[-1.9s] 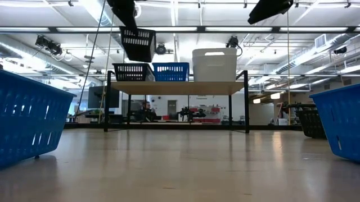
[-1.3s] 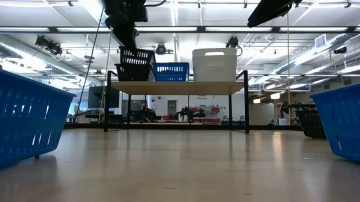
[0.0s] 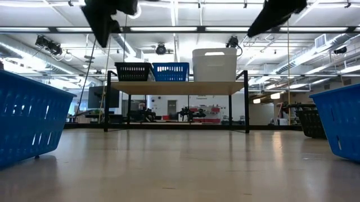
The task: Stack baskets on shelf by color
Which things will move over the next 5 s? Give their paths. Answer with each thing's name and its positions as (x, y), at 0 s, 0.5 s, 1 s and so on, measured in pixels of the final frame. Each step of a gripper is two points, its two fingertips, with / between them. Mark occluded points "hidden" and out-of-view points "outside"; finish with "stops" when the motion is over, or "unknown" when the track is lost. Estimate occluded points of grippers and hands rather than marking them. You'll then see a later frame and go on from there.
blue slotted basket: (27, 117) (27, 117) (27, 117) (27, 117) (27, 117) (27, 117) (56, 82) (150, 23) (172, 26) (175, 42) (174, 51)
robot's left gripper: (104, 48)/(101, 44) (26, 2)/outside outside outside outside outside outside (153, 6)/(153, 6) (172, 28)/(172, 28) (175, 44)/(175, 44) (174, 60)/(174, 60)
robot's right gripper: (249, 33)/(248, 37) (248, 52)/(246, 58) (246, 59)/(244, 65) (262, 73)/(259, 79) (264, 79)/(262, 84) (263, 79)/(261, 83) (262, 79)/(260, 83) (262, 79)/(260, 83) (263, 80)/(260, 83) (256, 80)/(254, 83) (255, 80)/(254, 83)

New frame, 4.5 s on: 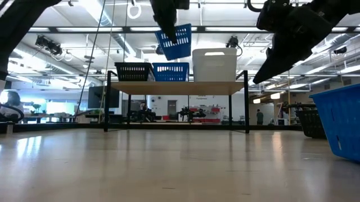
blue slotted basket: (175, 42) (174, 51) (172, 60) (171, 70) stops
robot's left gripper: (175, 44)/(175, 44) (174, 60)/(174, 60) (169, 61)/(169, 61) (170, 62)/(170, 60) (171, 61)/(171, 59) (168, 45)/(168, 42) (186, 24)/(185, 19) outside (221, 16)/(223, 12) (175, 16)/(175, 10) (155, 17)/(155, 12)
robot's right gripper: (256, 80)/(254, 83) (255, 80)/(254, 83) (256, 81)/(254, 83) (256, 81)/(255, 84) (257, 82)/(255, 84) (257, 82)/(255, 84) (258, 82)/(256, 85) (262, 83)/(260, 86) (264, 83)/(262, 86) (258, 82)/(256, 84) (232, 61)/(230, 63)

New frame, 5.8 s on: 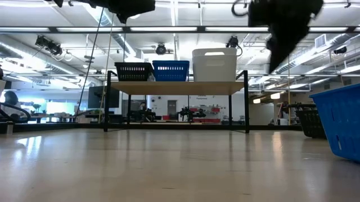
black slotted basket: (322, 123) (322, 123) (297, 123) (272, 123) (247, 123) (247, 123) (239, 123) (225, 123) (217, 123) stops
robot's left gripper: (155, 9)/(155, 4) (154, 3)/outside (154, 3)/outside (154, 3)/outside (154, 4)/outside (157, 1)/outside outside outside (188, 26)/(188, 18) (201, 74)/(201, 65) (209, 94)/(209, 88)
robot's right gripper: (270, 69)/(268, 73) (319, 102)/(319, 100) (334, 118)/(334, 114) (293, 125)/(291, 126) (252, 91)/(249, 93) (309, 103)/(304, 101) (264, 124)/(261, 122) (288, 126)/(285, 124) (264, 71)/(262, 72) (269, 58)/(266, 63) (272, 59)/(268, 65)

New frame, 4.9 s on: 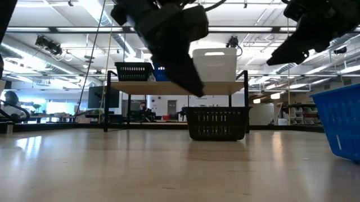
black slotted basket: (217, 123) (215, 123) (206, 122) (204, 115) (185, 52) (151, 34) (136, 45) (134, 53) (134, 59) (134, 65) (134, 70)
robot's left gripper: (202, 94)/(201, 87) (209, 114)/(209, 113) (205, 126)/(205, 128) (205, 122)/(205, 122) (190, 48)/(190, 47) (152, 22)/(152, 22) (134, 46)/(134, 46) (132, 53)/(132, 53) (133, 54)/(132, 54) stops
robot's right gripper: (272, 57)/(268, 64) (269, 62)/(265, 66) (266, 61)/(262, 66) (265, 61)/(262, 66) (263, 57)/(260, 62) stops

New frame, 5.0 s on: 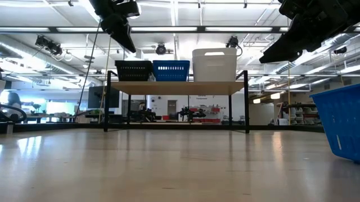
white plastic basket: (2, 88) (2, 88) (2, 88) (2, 88) (2, 91) (3, 98) (3, 101) (3, 102) (4, 103) (21, 92) (90, 30)
robot's left gripper: (135, 52)/(135, 52) (122, 43)/(120, 40) (49, 25)/(38, 11) outside outside outside outside outside outside outside (103, 22)/(103, 22)
robot's right gripper: (264, 56)/(260, 61) (265, 59)/(261, 64) (266, 60)/(262, 65) (267, 60)/(262, 65) (270, 58)/(264, 65) (271, 59)/(264, 64) stops

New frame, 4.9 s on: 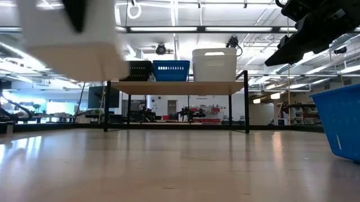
white plastic basket: (72, 34) (148, 18) (174, 20) (193, 21) (201, 25) (206, 35) (210, 45) (210, 47) stops
robot's left gripper: (74, 35)/(74, 35) (155, 16)/(155, 16) (184, 16)/(184, 16) (203, 10)/(203, 10) (212, 22)/(212, 22) (214, 33)/(215, 32) (216, 30)/(217, 30) (208, 21)/(208, 21) (197, 28)/(199, 27) (195, 38)/(197, 35) (199, 40)/(201, 38)
robot's right gripper: (273, 58)/(265, 64) (272, 58)/(265, 64) (261, 62)/(257, 66) (253, 62)/(252, 65) (253, 63)/(251, 66) (253, 63)/(251, 66) (254, 64)/(252, 67) (255, 67)/(253, 69) stops

